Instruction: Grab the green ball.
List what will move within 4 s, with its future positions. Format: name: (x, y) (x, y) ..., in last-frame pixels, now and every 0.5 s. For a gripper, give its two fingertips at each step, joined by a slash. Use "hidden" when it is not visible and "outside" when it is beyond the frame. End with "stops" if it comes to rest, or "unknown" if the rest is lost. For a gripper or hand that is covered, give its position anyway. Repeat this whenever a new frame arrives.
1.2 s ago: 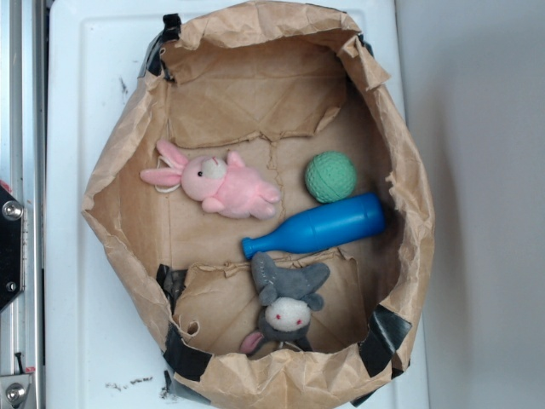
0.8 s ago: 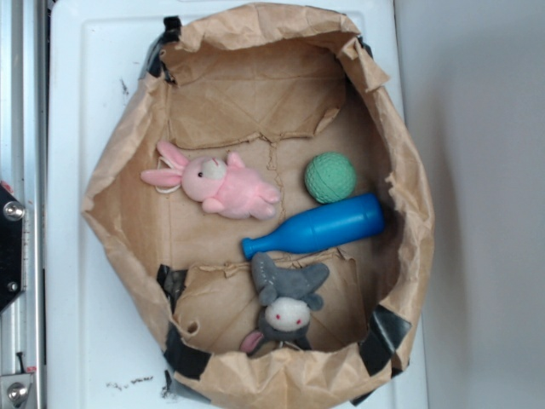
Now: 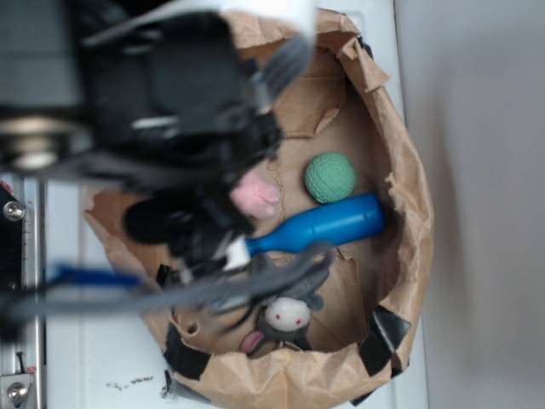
black robot gripper: (209, 234)/(223, 141) (252, 211)/(260, 123) (296, 203)/(302, 120) (309, 202)/(314, 121) (302, 204)/(307, 124) (320, 197)/(324, 120) (362, 198)/(366, 126) (392, 199)/(396, 133) (397, 202)/(402, 141)

